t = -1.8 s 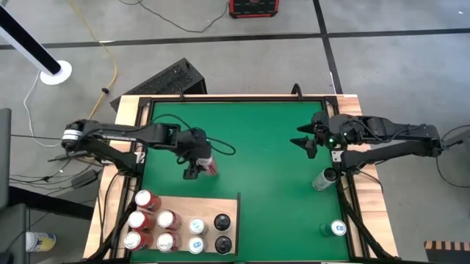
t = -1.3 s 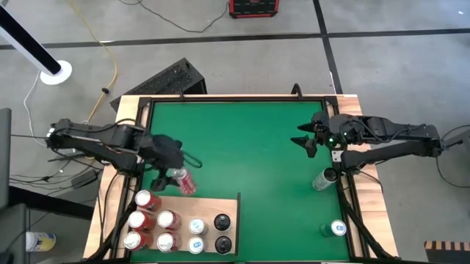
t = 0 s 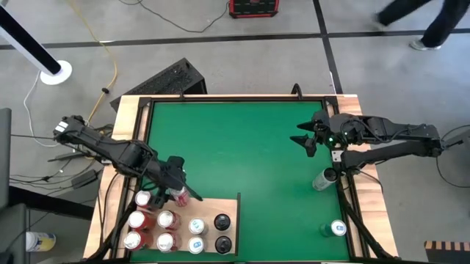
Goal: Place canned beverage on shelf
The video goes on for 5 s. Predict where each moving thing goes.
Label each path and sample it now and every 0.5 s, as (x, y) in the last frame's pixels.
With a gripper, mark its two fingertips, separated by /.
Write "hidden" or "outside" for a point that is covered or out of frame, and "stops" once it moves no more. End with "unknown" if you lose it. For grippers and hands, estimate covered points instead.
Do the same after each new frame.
red and black portable power station: (253, 4) (253, 4) (253, 4) (253, 4) (250, 3) (246, 0) hidden (87, 5) (52, 17) (47, 27) (48, 29)
robot's left gripper: (183, 185)/(176, 200) (180, 190)/(173, 204) (181, 193)/(173, 207) (180, 191)/(172, 208) (179, 189)/(170, 207) (192, 179)/(185, 197) (195, 188)/(194, 190) (190, 194)/(190, 194) (192, 190)/(192, 190) (179, 226)/(179, 226) (179, 244)/(179, 244)

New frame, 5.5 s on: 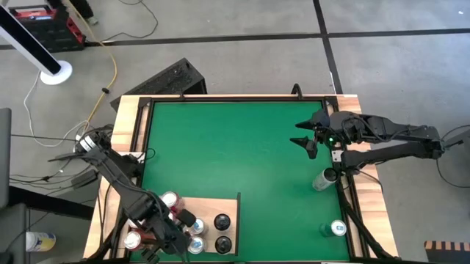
green can with white lid: (333, 229) (333, 229) (333, 229) (333, 229) (333, 229) (333, 229) (333, 229) (333, 229) (333, 229) (331, 228) (319, 214)
robot's left gripper: (177, 252)/(177, 252) (174, 249)/(174, 249) (172, 248)/(172, 248) (170, 236)/(170, 236) (189, 183)/(189, 183) (192, 154)/(192, 154) (206, 142)/(205, 146) (209, 131)/(206, 144) stops
robot's right gripper: (289, 139)/(295, 126) (289, 139)/(294, 126) (289, 139)/(294, 126) (287, 142)/(291, 129) (290, 179)/(291, 165) (324, 216)/(335, 202) (332, 223)/(347, 211) (333, 226)/(350, 214) (329, 233)/(344, 221) (329, 234)/(340, 224) (323, 223)/(332, 213)

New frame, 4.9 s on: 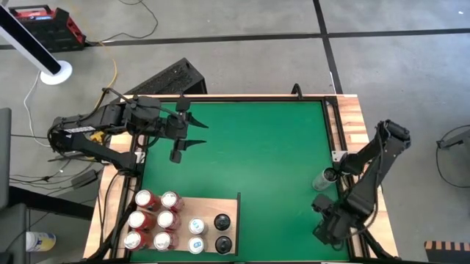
green can with white lid: (325, 224) (292, 179) (255, 150) (238, 159) stops
robot's left gripper: (208, 128)/(207, 140) (203, 134)/(201, 146) (201, 135)/(199, 146) (201, 132)/(200, 144) (200, 133)/(199, 145) (200, 133)/(199, 145) (218, 138)/(219, 148) (238, 143)/(241, 159) (236, 147)/(246, 162) (231, 150)/(243, 163) (234, 157)/(239, 165)
robot's right gripper: (327, 231)/(335, 221) (298, 183)/(305, 173) (260, 152)/(266, 144) (243, 163)/(247, 152) (238, 168)/(243, 154) (241, 166)/(245, 151) (274, 156)/(278, 140) (294, 154)/(302, 142) stops

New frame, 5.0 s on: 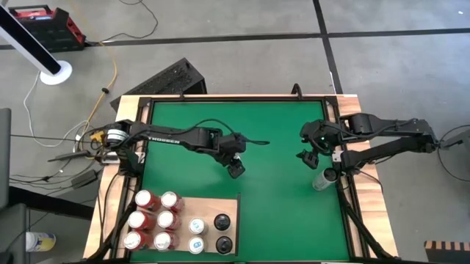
green can with white lid: (236, 162) (215, 167) (195, 187) (197, 196) (199, 203) (200, 207) stops
robot's left gripper: (234, 157)/(239, 165) (216, 158)/(218, 170) (198, 180)/(195, 193) (201, 195)/(198, 207) (202, 200)/(197, 212) (201, 201)/(196, 213) (203, 203)/(198, 215) (202, 202)/(197, 214) (203, 198)/(195, 217) (198, 191)/(189, 211) (197, 168)/(190, 189)
robot's right gripper: (296, 156)/(301, 143) (291, 154)/(298, 143) (281, 152)/(288, 143) (281, 155)/(287, 146) (281, 156)/(287, 146) (281, 156)/(287, 146) (281, 156)/(287, 146) (281, 156)/(287, 146) (281, 156)/(287, 146) (282, 159)/(286, 147) (315, 184)/(323, 174)

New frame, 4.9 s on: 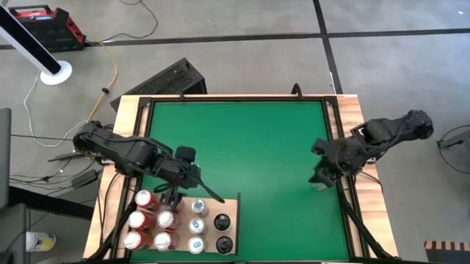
silver can with black lid: (325, 179) (325, 179) (325, 179) (324, 179) (300, 175) (253, 154) (234, 152) stops
robot's left gripper: (194, 174)/(186, 196) (206, 154)/(198, 175) (207, 152)/(199, 173) (207, 153)/(199, 174) (201, 152)/(194, 172) (186, 137)/(184, 156) (186, 139)/(185, 158) (188, 138)/(186, 157) (204, 127)/(213, 141) (225, 143)/(236, 150) (226, 140)/(238, 147)
robot's right gripper: (308, 182)/(313, 171) (323, 177)/(337, 170) (324, 177)/(339, 171) (321, 180)/(335, 174) (303, 172)/(314, 167) (255, 151)/(264, 143) (235, 155)/(242, 145) (229, 153)/(240, 140) (256, 139)/(266, 124) (291, 131)/(302, 117) (301, 139)/(312, 126)

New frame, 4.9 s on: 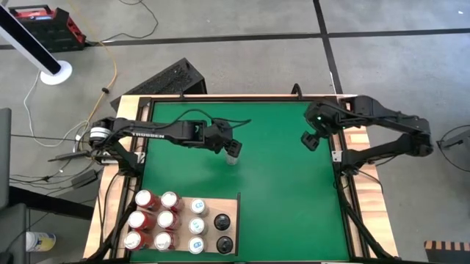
robot's left gripper: (226, 140)/(238, 146) (230, 143)/(242, 150) (227, 135)/(239, 143) (228, 135)/(241, 142) (229, 138)/(241, 146) (233, 139)/(243, 149) (230, 138)/(241, 148) (228, 143)/(238, 154) (226, 145)/(233, 153) (227, 146)/(232, 156) (229, 148)/(227, 159)

